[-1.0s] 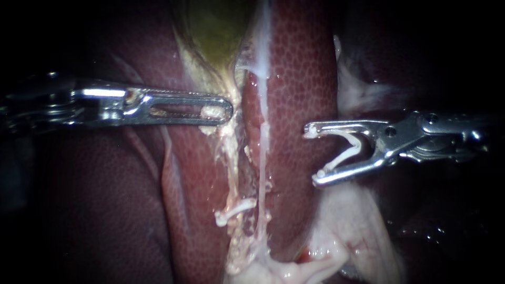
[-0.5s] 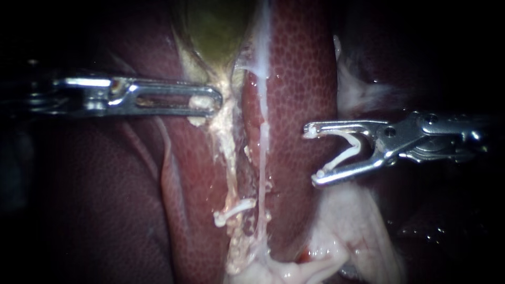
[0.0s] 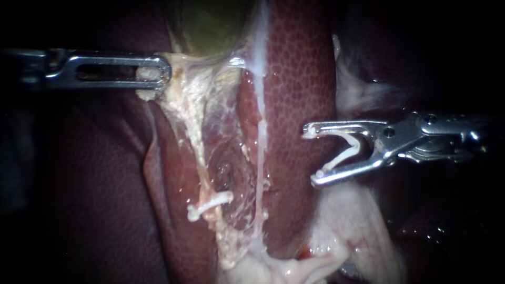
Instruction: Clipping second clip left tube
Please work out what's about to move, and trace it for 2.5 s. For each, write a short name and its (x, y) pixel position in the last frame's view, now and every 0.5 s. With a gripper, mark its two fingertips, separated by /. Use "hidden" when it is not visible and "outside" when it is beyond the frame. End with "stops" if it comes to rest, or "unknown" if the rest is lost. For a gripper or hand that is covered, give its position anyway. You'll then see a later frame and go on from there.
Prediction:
white surgical clip: (338, 149) (327, 153) (273, 169) (233, 179) (221, 190) (215, 196)
right gripper: (304, 129)/(312, 181) (293, 133)/(301, 185) (244, 148)/(250, 200) (207, 159)/(211, 209) (198, 170)/(200, 220) (192, 177)/(193, 226)

